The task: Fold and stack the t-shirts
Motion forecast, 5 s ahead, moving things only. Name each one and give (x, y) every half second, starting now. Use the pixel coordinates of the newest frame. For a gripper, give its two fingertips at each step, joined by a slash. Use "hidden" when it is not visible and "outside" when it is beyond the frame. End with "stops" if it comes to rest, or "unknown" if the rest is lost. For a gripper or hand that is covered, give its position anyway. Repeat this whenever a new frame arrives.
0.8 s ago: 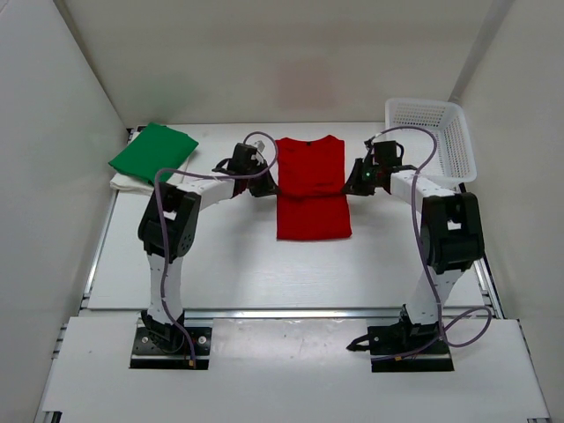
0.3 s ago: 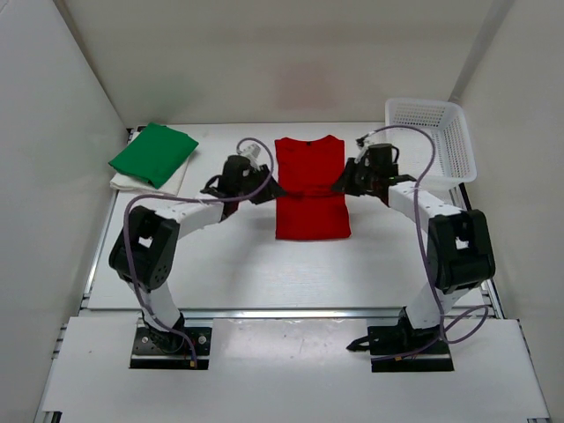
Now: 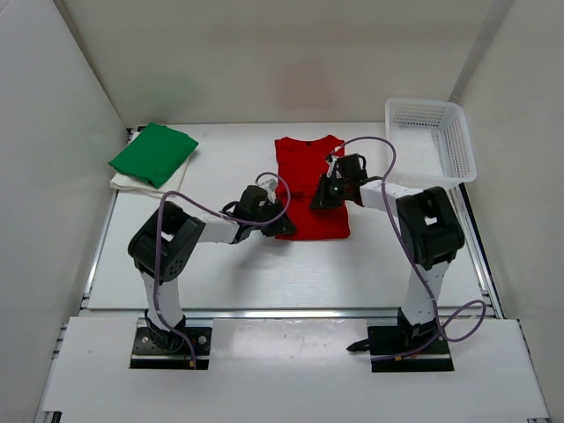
red t-shirt: (311, 189) (307, 194) (307, 196) (307, 197) (305, 202) (302, 212) (298, 222) (293, 211) (288, 191) (287, 188) (290, 200)
robot's left gripper: (292, 231)/(296, 230) (285, 240)/(289, 239) (286, 236)/(291, 235) (272, 242)/(277, 241) (262, 241)/(281, 238) (272, 242)/(277, 241) (264, 261)/(264, 261) (261, 222)/(261, 222) (246, 180)/(251, 177) (260, 173)/(269, 169) (265, 222)/(271, 219)
robot's right gripper: (310, 206)/(311, 206) (309, 162)/(310, 162) (326, 229)/(327, 229) (331, 234)/(334, 235) (338, 244)/(347, 248) (334, 242)/(341, 244) (332, 263)/(334, 263) (334, 227)/(336, 227) (316, 157)/(320, 158) (314, 170)/(315, 170) (316, 218)/(317, 218)

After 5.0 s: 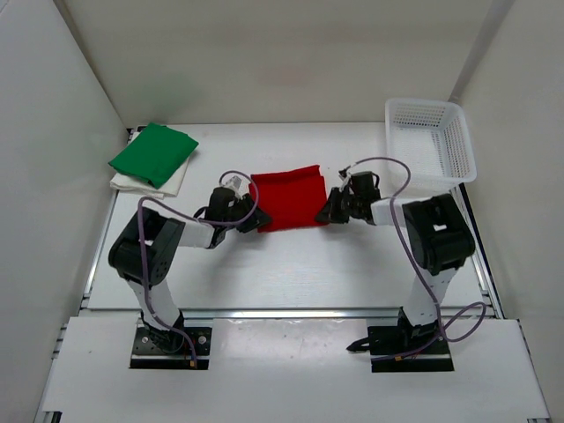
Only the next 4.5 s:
red t-shirt: (290, 199) (291, 207) (289, 208) (286, 206) (285, 206) (290, 205) (249, 172) (182, 152) (166, 166) (165, 166)
robot's left gripper: (265, 222)/(271, 219) (270, 208)/(276, 205) (262, 193)/(267, 189) (246, 192)/(259, 178) (233, 210)/(246, 202) (270, 206)/(270, 206) (262, 146)/(262, 146) (134, 192)/(140, 170) (157, 191)/(168, 171) (225, 216)/(246, 211)
robot's right gripper: (316, 218)/(317, 218) (314, 197)/(315, 198) (311, 184)/(312, 184) (307, 183)/(308, 183) (305, 175)/(318, 178) (312, 201)/(325, 204) (325, 216)/(338, 219) (314, 226)/(327, 228) (309, 255)/(327, 256) (309, 259)/(327, 258)

